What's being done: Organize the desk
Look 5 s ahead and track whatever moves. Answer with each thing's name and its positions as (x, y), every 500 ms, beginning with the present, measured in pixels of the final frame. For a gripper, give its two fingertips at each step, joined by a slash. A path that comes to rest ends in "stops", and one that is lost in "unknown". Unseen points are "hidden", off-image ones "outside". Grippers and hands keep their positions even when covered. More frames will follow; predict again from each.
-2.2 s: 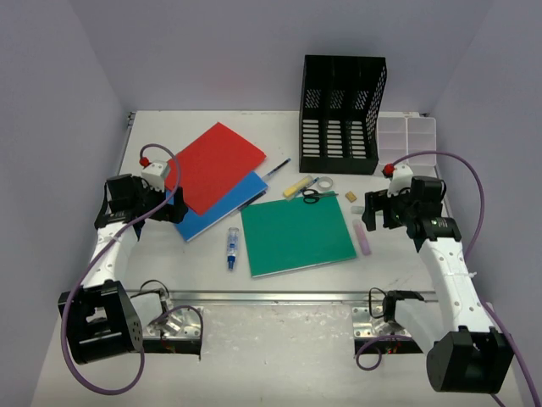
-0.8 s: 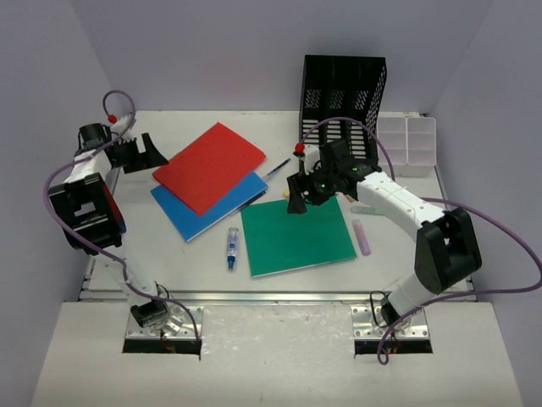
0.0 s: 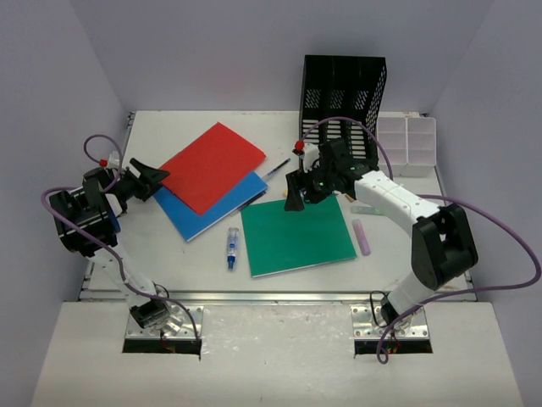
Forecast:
red folder: (209, 167) (209, 167) (209, 167) (209, 167) (207, 168) (206, 174) (208, 181) (209, 185) (213, 191) (215, 192) (218, 193)
blue and clear pen: (276, 169) (276, 169) (276, 169) (276, 169) (276, 169) (276, 169) (276, 169) (279, 171) (287, 177) stops
robot's left gripper: (161, 184)/(168, 174) (160, 186)/(165, 177) (165, 184)/(166, 177) (164, 181)/(164, 176) (164, 182)/(164, 182) (158, 187)/(158, 187) (162, 197)/(162, 197) (162, 199)/(162, 199) (165, 206)/(165, 206) (166, 208)/(166, 208) (169, 210)/(169, 210)
robot's right gripper: (285, 208)/(303, 199) (283, 207)/(300, 198) (281, 206)/(298, 197) (275, 210)/(292, 194) (265, 197)/(272, 169) (232, 218)/(233, 191) (216, 222)/(217, 196) (215, 232)/(209, 206) (208, 234)/(200, 210) (223, 243)/(210, 219) (218, 249)/(205, 226)

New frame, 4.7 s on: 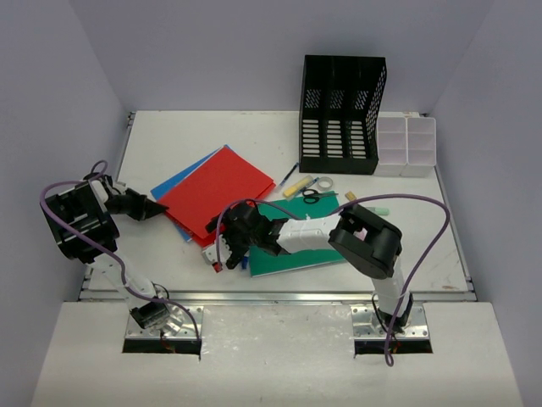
red folder: (217, 193) (218, 193) (220, 189) (221, 180) (215, 167) (225, 160) (231, 160) (237, 158) (243, 159) (249, 181) (256, 194)
blue folder: (208, 191) (208, 191) (208, 191) (208, 191) (207, 193) (193, 210) stops
robot's left gripper: (168, 209)/(168, 209) (169, 210)/(169, 210) (172, 222)/(175, 208) (136, 184)/(145, 165) (125, 164)/(138, 163) (125, 163)/(139, 172) (135, 174)/(149, 186) (158, 176)/(173, 198) (169, 178)/(183, 204) (188, 174)/(197, 203) (190, 162)/(196, 187)
robot's right gripper: (224, 246)/(211, 222) (211, 242)/(201, 219) (205, 226)/(205, 226) (210, 199)/(210, 199) (212, 167)/(212, 167) (219, 146)/(219, 146) (230, 137)/(230, 137) (235, 128)/(235, 128) (250, 122)/(250, 122) (254, 144)/(254, 144) (262, 160)/(262, 160)

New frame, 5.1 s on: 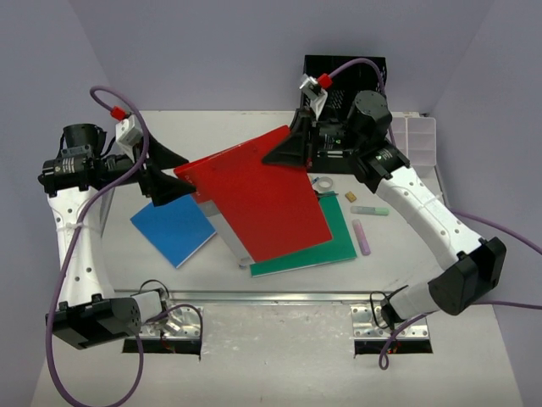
red folder: (257, 196) (278, 187) (292, 188) (301, 193) (307, 201) (312, 205) (305, 203) (288, 194) (257, 146) (244, 139) (242, 138)
robot's left gripper: (190, 162)/(195, 186) (142, 126)/(155, 142) (164, 110)/(184, 114) (249, 134)/(249, 145) (271, 147)/(270, 163) (290, 161)/(292, 174) (287, 175)/(287, 177) (264, 166)/(265, 167) (223, 123)/(224, 122) (210, 120)/(211, 118) (205, 123)/(205, 122)
robot's right gripper: (263, 159)/(263, 159) (288, 150)/(288, 150) (297, 154)/(297, 154) (320, 162)/(320, 162) (321, 167)/(321, 167) (320, 172)/(320, 172) (310, 171)/(310, 171) (302, 153)/(309, 135) (276, 169)/(292, 131) (217, 201)/(224, 163) (216, 154)/(220, 139)

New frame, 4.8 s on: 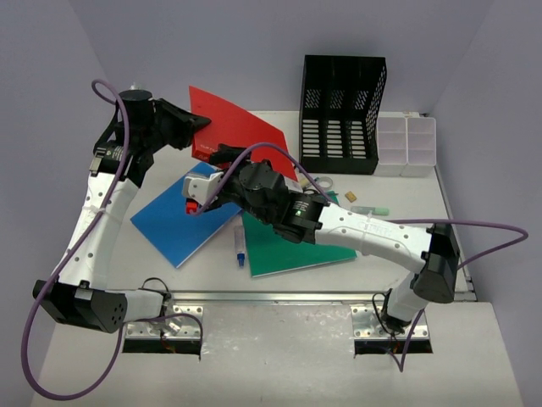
red folder: (243, 142) (239, 128) (261, 138) (294, 118) (345, 85) (363, 69) (378, 54) (390, 43) (386, 46) (385, 42) (389, 37)
robot's left gripper: (207, 123)/(207, 121) (200, 122)/(201, 120) (193, 134)/(208, 107) (184, 135)/(200, 108) (183, 139)/(200, 113) (179, 137)/(197, 112) stops
robot's right gripper: (213, 173)/(220, 145) (223, 137)/(224, 131) (254, 137)/(255, 133) (299, 110)/(302, 107) (362, 78)/(365, 77) (390, 64)/(392, 63) (395, 55)/(396, 55) (410, 29)/(411, 28) (397, 39)/(399, 39) (407, 27)/(407, 27) (414, 22)/(414, 22)

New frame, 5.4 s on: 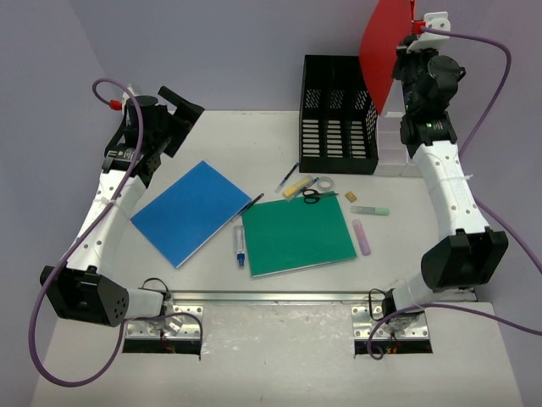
red folder: (387, 47) (387, 56) (386, 67) (383, 80) (380, 87) (376, 93) (372, 100) (371, 106) stops
robot's left gripper: (182, 134)/(200, 110) (183, 134)/(201, 110) (185, 135)/(202, 110) (185, 137)/(203, 112) (186, 140)/(204, 115) (188, 143)/(205, 119) (188, 149)/(206, 126) (182, 158)/(203, 137) (184, 164)/(210, 154) (179, 186)/(200, 191) (197, 227)/(209, 239)
robot's right gripper: (405, 41)/(405, 41) (401, 68)/(401, 68) (402, 76)/(402, 76) (398, 92)/(398, 92) (386, 99)/(386, 99) (381, 98)/(381, 98) (386, 104)/(386, 104) (373, 86)/(395, 84) (367, 105)/(386, 100) (329, 183)/(341, 177) (323, 183)/(335, 179)

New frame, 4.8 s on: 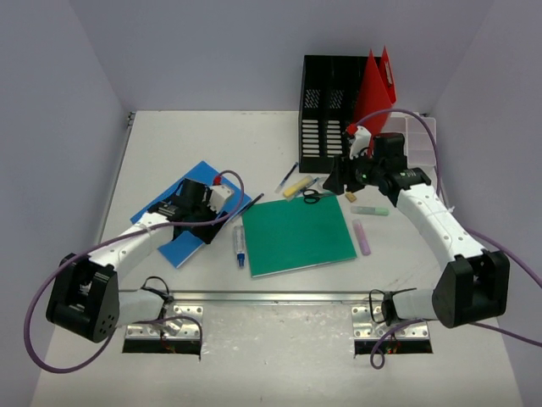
blue folder: (191, 213) (190, 210) (185, 202) (192, 201) (205, 203) stops
robot's left gripper: (197, 220)/(211, 233) (196, 230)/(205, 241) (198, 228)/(198, 228) (208, 218)/(208, 218) (211, 219)/(212, 220) (214, 219)/(214, 219) (216, 220)/(216, 220) (215, 220)/(215, 220) (214, 216)/(217, 220) (201, 208)/(213, 224) (192, 219)/(196, 225)
robot's right gripper: (324, 185)/(335, 181) (320, 177)/(332, 175) (310, 171)/(321, 170) (296, 172)/(304, 156) (278, 196)/(278, 174) (267, 203)/(265, 181) (257, 207)/(254, 186) (251, 201)/(251, 200) (249, 195)/(249, 195) stops

